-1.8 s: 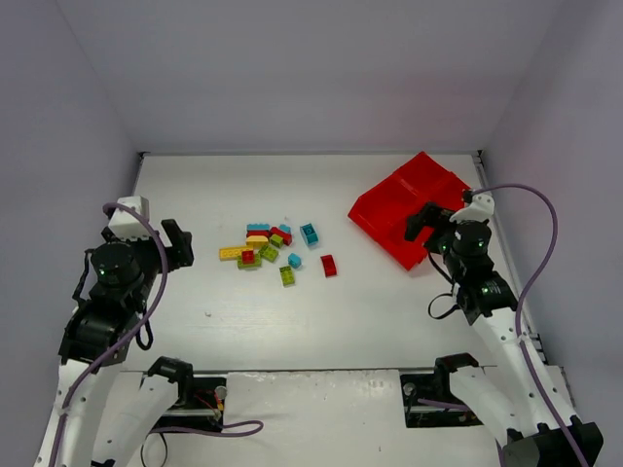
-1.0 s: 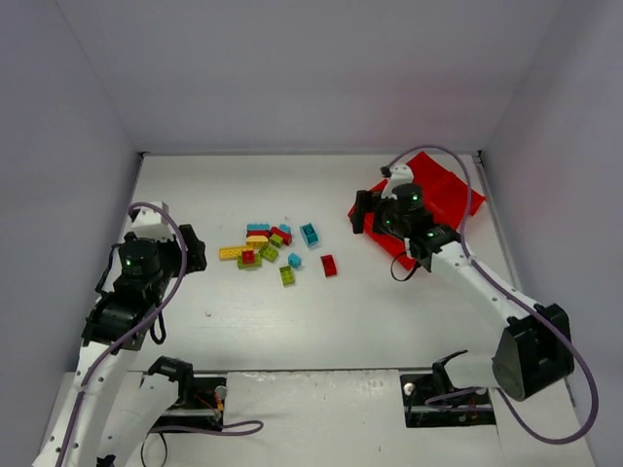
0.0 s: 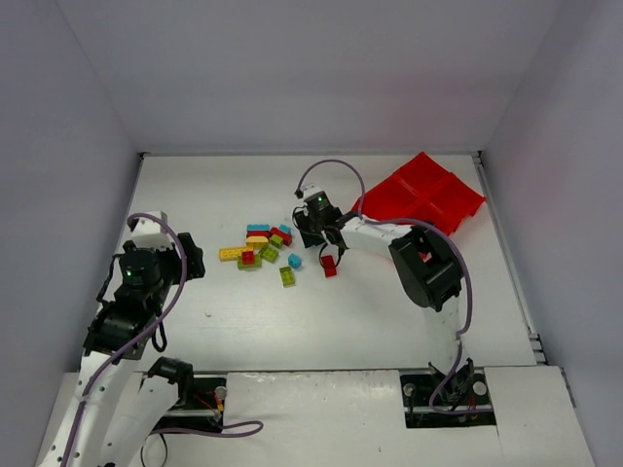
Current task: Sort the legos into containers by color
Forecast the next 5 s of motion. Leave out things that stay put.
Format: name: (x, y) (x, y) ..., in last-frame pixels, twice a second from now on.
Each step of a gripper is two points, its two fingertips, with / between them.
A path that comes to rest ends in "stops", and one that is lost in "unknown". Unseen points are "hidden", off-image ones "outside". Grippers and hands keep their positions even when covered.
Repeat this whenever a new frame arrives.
rectangular red brick: (329, 266) (329, 266) (329, 266) (329, 266) (329, 266) (329, 266) (329, 266) hidden hidden hidden (377, 219)
robot's right gripper: (305, 238)/(314, 234) (329, 202)/(337, 199) (407, 167)/(415, 167) (412, 175)/(425, 176) (403, 165)/(423, 165) (332, 231)/(357, 225) (317, 274)/(337, 268) (330, 263)/(338, 261) (374, 204)/(382, 205) (362, 204)/(383, 202) (295, 248)/(314, 239)

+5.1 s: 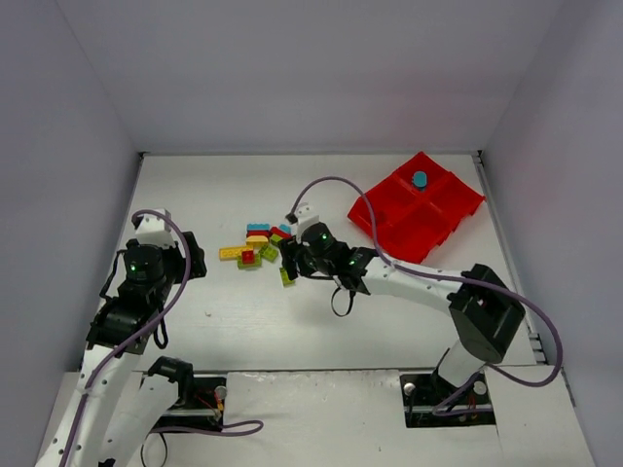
rectangular lime green brick: (287, 275) hidden hidden hidden hidden hidden hidden (450, 209) (450, 209) hidden hidden
robot's right gripper: (284, 264)/(302, 255) (276, 287)/(291, 280) (277, 277)/(284, 273) (381, 179)/(390, 180) (451, 191)/(459, 194) (447, 189)/(462, 194) (377, 174)/(404, 174) (302, 245)/(322, 230) (292, 262)/(300, 253) (311, 241)/(314, 238) (414, 157)/(419, 156)

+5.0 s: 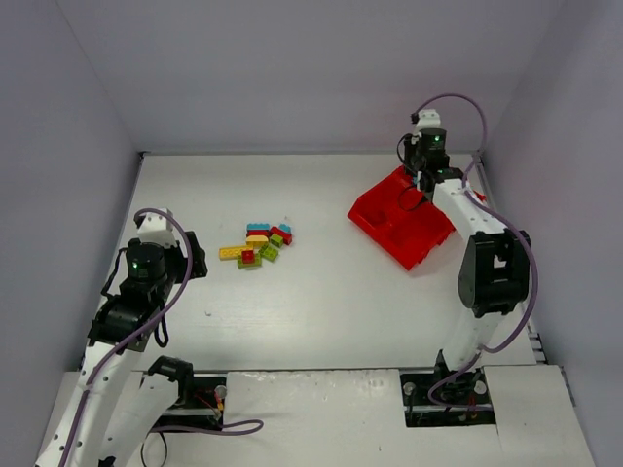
square lime green brick: (269, 253) (269, 253) (269, 253) (269, 253) hidden hidden hidden hidden (448, 202) stops
robot's right gripper: (407, 161)/(412, 160) (422, 165)/(428, 166) (404, 170)/(419, 170) (295, 223)/(307, 214) (272, 267)/(282, 254) (266, 260)/(272, 252) (305, 247)/(310, 242) (430, 187)/(438, 189) (446, 196)/(455, 199) (415, 179)/(435, 182) (293, 231)/(308, 218)

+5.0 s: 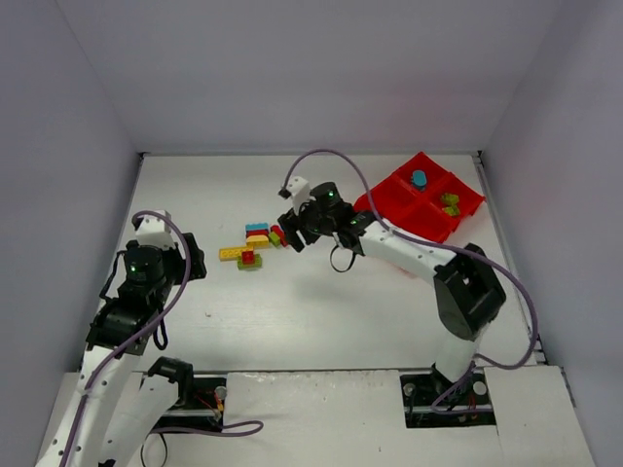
small square red brick: (248, 257) (248, 257) hidden hidden (259, 252) (280, 241) (286, 237) (287, 234) stops
flat lime green plate: (249, 262) (249, 262) (249, 262) (249, 262) (260, 256) (277, 245) (280, 240) (280, 237) (279, 236) (279, 236) (283, 241)
robot's left gripper: (173, 256)/(200, 252) (170, 256)/(198, 251) (170, 257)/(198, 252) (170, 257)/(198, 252) (177, 255)/(204, 250) (221, 238)/(240, 233) (260, 233)/(271, 230) (268, 237)/(276, 234) (273, 231)/(278, 229) (278, 231)/(279, 231) (278, 233)/(280, 232)
robot's right gripper: (285, 238)/(297, 225) (247, 261)/(253, 243) (244, 268)/(249, 252) (246, 262)/(248, 255) (262, 259)/(265, 253) (280, 245)/(284, 237) (287, 244)/(290, 235) stops

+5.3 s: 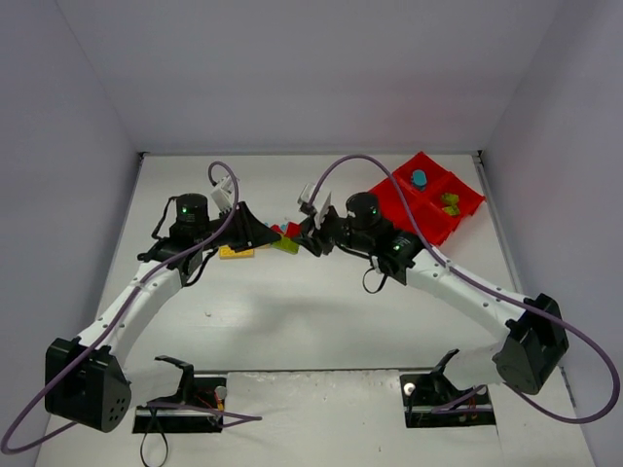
small square red brick: (293, 231) (331, 192) hidden hidden hidden (392, 207) hidden (392, 207) stops
flat lime green plate: (285, 245) (281, 247) (279, 244) (280, 235) (280, 234) (290, 224) (311, 204) hidden (454, 203) hidden hidden
robot's left gripper: (277, 237)/(279, 237) (273, 242)/(276, 242) (271, 241)/(273, 240) (272, 229)/(275, 228) (274, 229)/(277, 228) (276, 232)/(278, 232) (254, 223)/(273, 219) (214, 224)/(239, 223) (225, 218)/(254, 222) (226, 220)/(255, 219) (222, 246)/(248, 238)
robot's right gripper: (293, 237)/(297, 229) (349, 190)/(357, 186) (370, 194)/(385, 192) (318, 211)/(334, 192) (282, 255)/(289, 226) (279, 244)/(281, 235) (326, 202)/(332, 195) (426, 184)/(434, 185) (453, 177)/(460, 180) (440, 187)/(458, 195) (381, 186)/(402, 188)

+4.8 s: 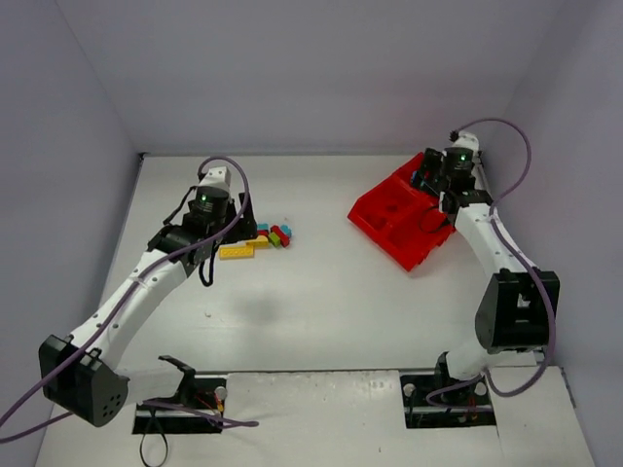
long yellow plate: (237, 252) (237, 252) (236, 249) (235, 246) (234, 251) (253, 242) (269, 249) (272, 250) (325, 230) hidden (413, 236)
yellow, red and blue brick stack: (257, 235) (257, 235) (257, 235) (257, 235) (261, 209) stops
robot's left gripper: (225, 229)/(253, 224) (219, 240)/(246, 238) (228, 243)/(245, 256) (232, 242)/(245, 255) (239, 253)/(240, 254) (260, 237)/(260, 238) (276, 250)/(276, 251) (279, 252)/(279, 253) (263, 229)/(274, 243) (234, 217)/(256, 225) (228, 215)/(252, 222)
robot's right gripper: (416, 177)/(437, 184) (353, 212)/(373, 209) (349, 220)/(367, 213) (346, 222)/(363, 213) (341, 225)/(358, 216) (306, 245)/(314, 226) (281, 243)/(283, 221) (277, 246)/(277, 244) (325, 224)/(326, 223) (407, 205)/(409, 205) (417, 218)/(426, 220)

